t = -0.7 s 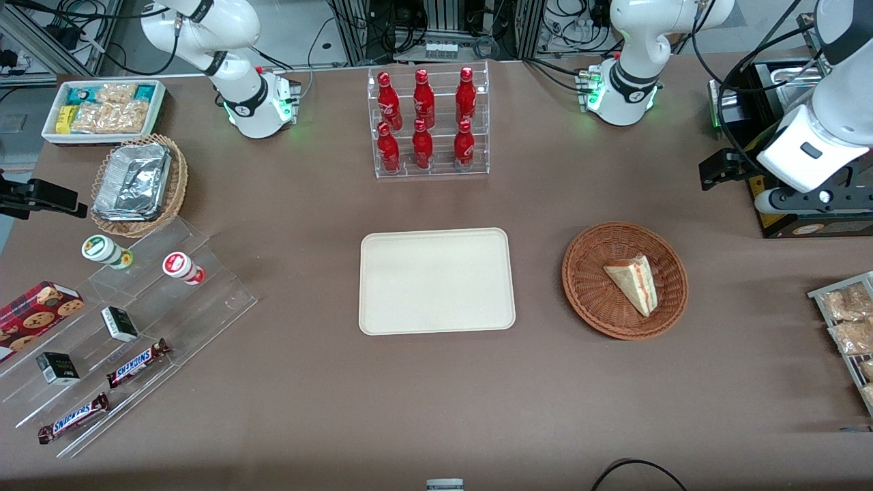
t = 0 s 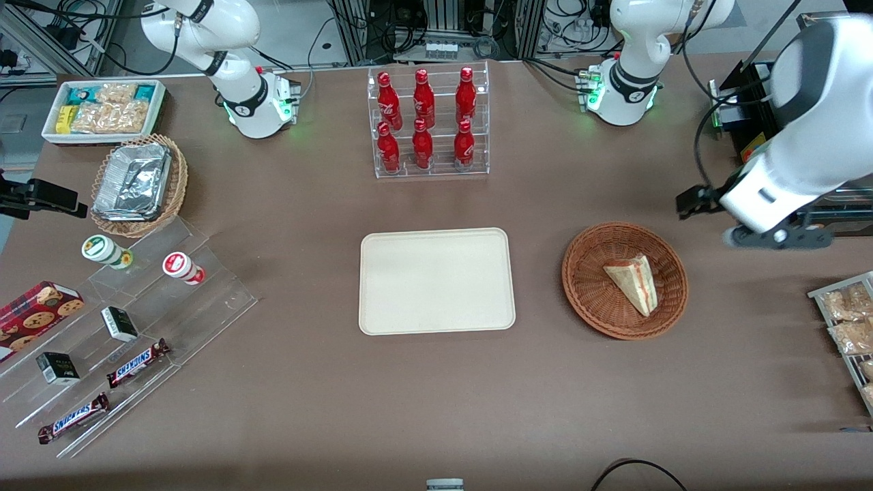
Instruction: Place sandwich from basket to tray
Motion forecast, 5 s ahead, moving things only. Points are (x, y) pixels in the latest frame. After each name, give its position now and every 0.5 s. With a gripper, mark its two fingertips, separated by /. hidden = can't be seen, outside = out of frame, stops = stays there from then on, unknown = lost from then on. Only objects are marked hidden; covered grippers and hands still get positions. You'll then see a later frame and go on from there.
triangular sandwich: (633, 282) (633, 282) (633, 282) (633, 282) (633, 282) (633, 282) (634, 283) (609, 289) (534, 294) (482, 291) (459, 285)
gripper: (682, 216)/(734, 217) (643, 249)/(686, 250) (636, 260)/(673, 249) (640, 277)/(664, 251) (630, 285)/(652, 260) (622, 286)/(642, 263) (627, 273)/(636, 265) (620, 273)/(627, 269) (532, 279)/(540, 276) (455, 268)/(462, 267) (436, 261)/(443, 259)

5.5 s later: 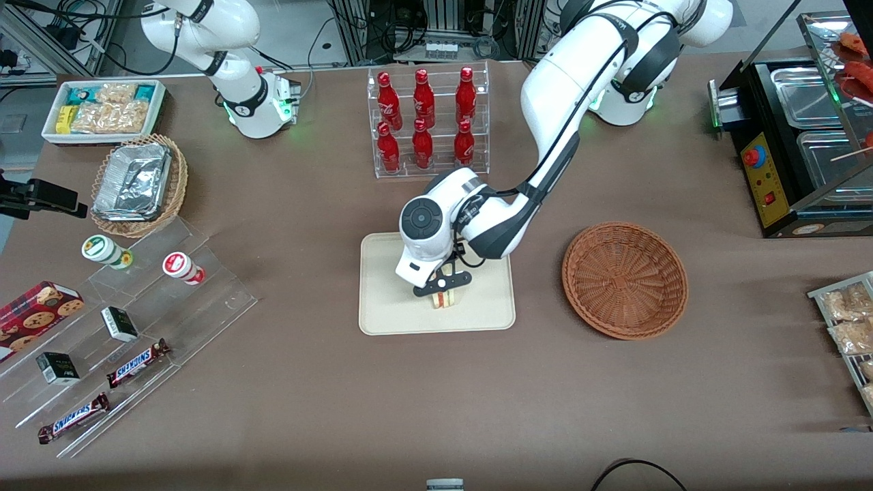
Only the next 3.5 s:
gripper: (435, 265)/(442, 263) (428, 267)/(446, 262) (418, 268)/(454, 257) (424, 252)/(465, 240) (510, 276)/(556, 268) (610, 281)/(659, 276) (655, 255)/(707, 257) (715, 214)/(770, 221)

